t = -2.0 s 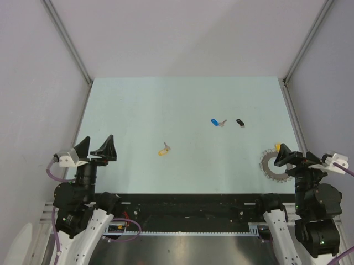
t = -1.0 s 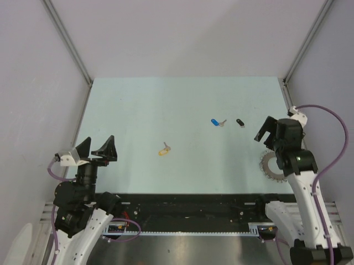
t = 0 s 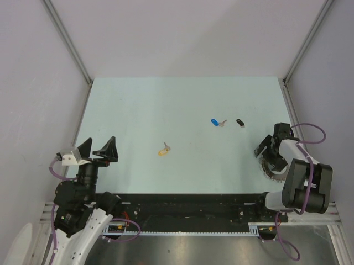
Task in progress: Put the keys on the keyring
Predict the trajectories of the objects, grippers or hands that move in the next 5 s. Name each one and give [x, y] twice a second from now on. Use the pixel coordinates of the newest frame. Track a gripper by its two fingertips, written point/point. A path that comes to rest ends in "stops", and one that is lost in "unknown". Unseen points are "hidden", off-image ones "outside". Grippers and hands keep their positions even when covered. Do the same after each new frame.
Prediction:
metal disc with keyrings: [276, 165] [263, 163] [229, 162] [202, 163] [201, 163] [200, 163] [195, 165] [194, 166] [194, 166] [195, 166] [197, 165]
robot's left gripper: [92, 137]/[113, 136] [92, 137]/[113, 136] [92, 137]/[113, 136] [92, 137]/[113, 136] [103, 136]/[124, 135] [112, 137]/[132, 137] [121, 138]/[141, 140] [126, 139]/[145, 142] stops
robot's right gripper: [257, 156]/[272, 168] [236, 153]/[252, 159] [185, 163]/[202, 162] [185, 156]/[204, 153] [210, 155]/[229, 156] [209, 161]/[223, 161] [203, 166]/[213, 164] [208, 155]/[215, 153] [206, 153]/[209, 153] [204, 155]/[207, 155] [211, 153]/[216, 153]

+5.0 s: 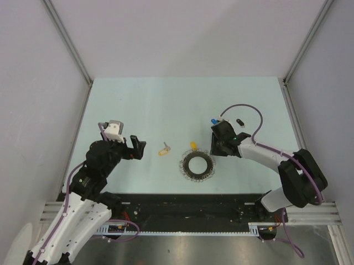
metal disc with keyrings: [197, 165] [197, 165] [198, 165] [201, 164] [200, 143] [202, 145] [210, 147] [201, 157] stops
robot's left gripper: [126, 139]/[145, 142] [126, 139]/[145, 142] [125, 138]/[144, 142] [125, 138]/[144, 142] [139, 126]/[156, 133] [160, 117]/[173, 128] [142, 124]/[158, 137] [138, 128]/[154, 140] [144, 132]/[159, 143] [161, 151]/[177, 158] [181, 165]/[190, 169]
robot's right gripper: [211, 153]/[216, 153] [206, 149]/[209, 150] [203, 152]/[206, 153] [206, 150]/[206, 150] [203, 131]/[203, 131] [202, 130]/[202, 130] [200, 146]/[200, 146] [189, 165]/[191, 161] [188, 163]/[195, 152] [203, 156]/[214, 150] [215, 148]/[227, 145]

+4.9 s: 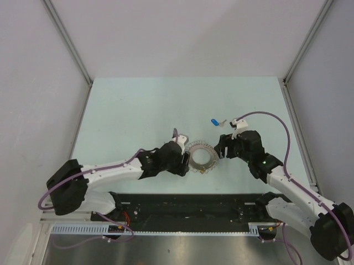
metal disc with keyrings: [201, 157] [201, 157] [201, 157] [200, 156] [199, 155] [192, 153] [190, 159] [194, 160] [200, 161] [199, 163] [202, 161]
robot's left gripper: [178, 165]/[188, 169] [191, 167]/[195, 168] [193, 167]/[196, 169] [196, 169]/[196, 169] [194, 157]/[194, 157] [187, 149]/[187, 149] [194, 149]/[194, 149] [196, 150]/[196, 150] [196, 152]/[196, 152] [197, 153]/[197, 153] [192, 143]/[195, 152]
robot's right gripper: [215, 148]/[227, 144] [215, 147]/[227, 144] [215, 147]/[228, 144] [215, 147]/[227, 144] [211, 149]/[222, 144] [204, 145]/[214, 136] [199, 149]/[202, 140] [199, 152]/[200, 146] [199, 153]/[199, 150] [199, 153]/[199, 153] [200, 153]/[200, 153]

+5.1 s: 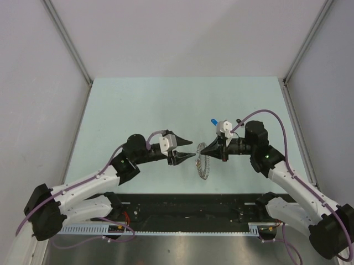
metal disc with keyrings: [203, 161] [202, 164] [196, 164] [200, 166] [201, 163] [192, 151] [153, 139] [133, 141] [132, 145] [136, 147] [137, 148]
key with yellow tag: hidden hidden hidden hidden hidden [164, 150] [164, 150] [164, 150] [165, 150] [171, 152] [181, 155]
robot's left gripper: [192, 143]/[195, 153] [196, 150]/[197, 160] [198, 154]/[198, 160] [199, 156]/[199, 158] [199, 158]/[199, 158] [188, 141]/[188, 141] [147, 126]/[147, 126] [133, 138]/[133, 138] [127, 136]/[127, 136] stops
robot's right gripper: [201, 152]/[201, 152] [202, 155]/[202, 155] [201, 157]/[201, 157] [201, 157]/[201, 157] [201, 157]/[201, 157] [201, 153]/[204, 140] [191, 143]/[198, 133] [168, 147]/[173, 140] [163, 149]/[166, 145] [168, 147]/[168, 147] [188, 150]/[188, 150]

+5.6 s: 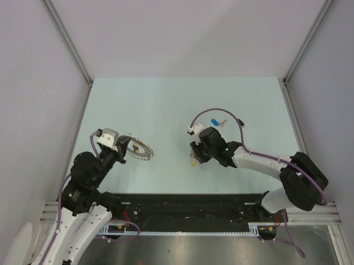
metal disc with keyrings: [137, 149] [133, 143] [133, 144] [133, 145] [142, 147] [158, 143] [171, 146] [177, 155] [179, 161] [180, 162] [182, 160]
key with yellow tag: [193, 159] [192, 160] [191, 161] [192, 161] [191, 155] [193, 144] [195, 141] [194, 147] [190, 154] stops
robot's left gripper: [129, 137]/[129, 137] [129, 137]/[129, 137] [129, 137]/[129, 137] [129, 137]/[129, 137] [137, 138]/[137, 138] [154, 136]/[154, 136] [170, 134]/[170, 134] [176, 147]/[176, 147] [178, 154]/[178, 154] [180, 154]/[180, 154] [181, 153]/[181, 153]
robot's right gripper: [195, 157]/[199, 154] [189, 156]/[193, 153] [190, 157]/[193, 155] [193, 155]/[193, 155] [190, 146]/[190, 146] [197, 131]/[197, 131] [196, 133]/[196, 133] [194, 143]/[194, 143] [187, 152]/[187, 152] stops

